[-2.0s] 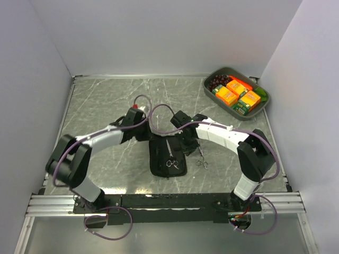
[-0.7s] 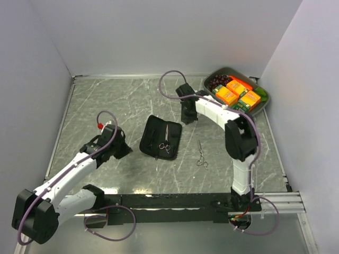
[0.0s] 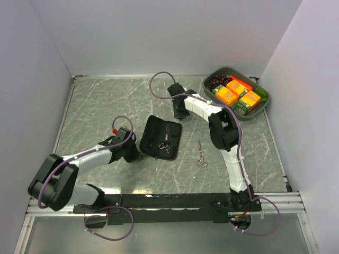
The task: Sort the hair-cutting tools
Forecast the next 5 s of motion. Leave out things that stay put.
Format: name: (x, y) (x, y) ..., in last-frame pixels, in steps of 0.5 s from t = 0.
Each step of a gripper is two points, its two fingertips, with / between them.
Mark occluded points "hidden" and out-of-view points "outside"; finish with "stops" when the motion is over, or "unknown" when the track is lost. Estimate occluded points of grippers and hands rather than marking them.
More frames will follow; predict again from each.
black zippered tool case: (160, 138) (158, 149) (149, 153) (149, 153) (149, 153) (149, 153) (149, 153) (153, 151) stops
silver hair scissors: (166, 140) (158, 150) (152, 157) (151, 157) (151, 157) (151, 157) (152, 157) (153, 156) (152, 154) stops
robot's left gripper: (142, 157)/(142, 157) (148, 138)/(148, 138) (135, 128)/(135, 128) (118, 142)/(118, 142) (125, 159)/(125, 159) (125, 167)/(125, 167) (124, 165)/(124, 165) (129, 149)/(129, 149) (146, 133)/(146, 133) (146, 123)/(146, 123) (128, 137)/(136, 134)
robot's right gripper: (180, 119)/(180, 119) (180, 138)/(180, 138) (180, 141)/(180, 141) (184, 134)/(184, 134) (178, 132)/(178, 132) (178, 134)/(178, 134) (178, 137)/(178, 137) (177, 149)/(177, 149) (178, 157)/(178, 157) (186, 154)/(190, 153) (201, 157)/(211, 156)

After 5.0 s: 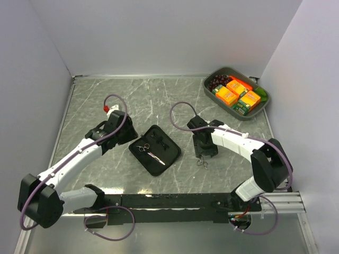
silver thinning shears: (201, 156) (201, 156) (201, 156) (194, 159) (187, 162) (182, 165) (178, 168) (173, 171) (167, 169) (164, 167) (162, 166)
robot's left gripper: (128, 137)/(136, 134) (122, 137)/(130, 133) (118, 138)/(125, 134) (121, 143)/(124, 141) (128, 142)/(129, 141) (130, 146)/(131, 145) stops
robot's right gripper: (201, 157)/(210, 156) (198, 155)/(206, 154) (202, 153)/(202, 153) (198, 150)/(198, 150) (184, 159)/(184, 159) (180, 163)/(180, 163) (172, 167)/(172, 167) (170, 172)/(170, 172) (164, 171)/(164, 171) (164, 168)/(164, 168) (160, 166)/(160, 166)

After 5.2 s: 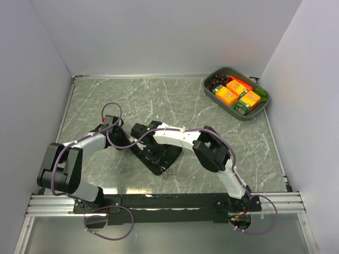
silver thinning shears: (160, 166) (157, 165) (157, 165) (157, 166) (157, 166) (157, 166) (157, 166) (156, 165) (159, 166) (157, 166) (154, 163)
robot's right gripper: (158, 166)/(158, 166) (152, 166)/(156, 162) (152, 156)/(158, 150) (162, 170)/(167, 165) (162, 176)/(166, 171) (162, 175)/(166, 171) (164, 173)/(166, 171) (163, 169)/(165, 168) (166, 173)/(168, 171) (163, 171)/(165, 170) (161, 170)/(162, 169)

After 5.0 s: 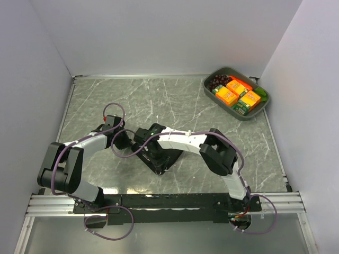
silver thinning shears: (154, 163) (154, 160) (155, 159) (155, 158) (155, 158) (155, 158) hidden hidden (157, 159) (161, 155) (165, 151)
robot's left gripper: (133, 145)/(133, 145) (133, 145)/(133, 145) (133, 145)/(133, 145) (133, 144)/(133, 144) (128, 131)/(137, 126) (145, 104)/(153, 101) (171, 118)/(177, 117) (161, 126)/(168, 126) (149, 129)/(158, 129) (140, 141)/(149, 139) (135, 153)/(145, 149)
robot's right gripper: (161, 170)/(162, 169) (158, 165)/(159, 163) (158, 164)/(159, 163) (166, 158)/(172, 152) (181, 159)/(189, 155) (174, 171)/(174, 171) (154, 177)/(154, 177) (156, 177)/(156, 177) (161, 170)/(161, 170) (171, 159)/(171, 159) (178, 151)/(178, 151)

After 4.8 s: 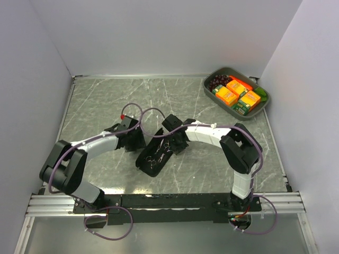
robot's left gripper: (136, 149)/(146, 147) (136, 158)/(145, 153) (135, 165)/(144, 158) (134, 167)/(143, 160) (126, 154)/(136, 147) (132, 147)/(142, 141) (129, 144)/(129, 144) (131, 158)/(131, 158) (143, 148)/(143, 148) (157, 147)/(157, 147) (165, 144)/(165, 144)
robot's right gripper: (176, 153)/(176, 153) (178, 151)/(178, 151) (174, 149)/(174, 149) (169, 135)/(169, 135) (180, 140)/(180, 140) (184, 152)/(184, 152) (182, 151)/(182, 151) (177, 154)/(177, 154) (172, 157)/(172, 157) stops

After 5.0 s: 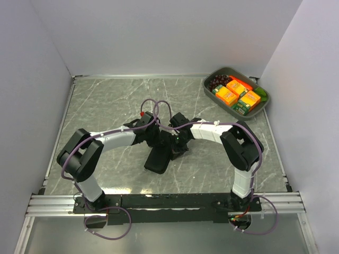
black zippered tool case: (160, 152) (160, 152) (160, 151) (159, 151) (163, 154) (165, 156) (168, 158) (171, 160) stops
silver hair scissors: hidden hidden (158, 151) (160, 152) hidden hidden hidden (174, 162) stops
silver thinning shears: hidden hidden (167, 147) (167, 148) hidden hidden hidden (177, 156) stops
robot's left gripper: (165, 144)/(165, 144) (159, 142)/(159, 142) (144, 147)/(144, 147) (156, 140)/(156, 140) (155, 146)/(155, 146) (155, 151)/(155, 151) (161, 154)/(161, 154) stops
robot's right gripper: (172, 159)/(172, 159) (172, 159)/(172, 159) (173, 157)/(173, 157) (174, 156)/(174, 156) (175, 156)/(175, 156) (175, 157)/(175, 157) (186, 154)/(186, 154) (188, 141)/(192, 140) (175, 146)/(182, 145) (174, 149)/(181, 148) (173, 149)/(180, 148)

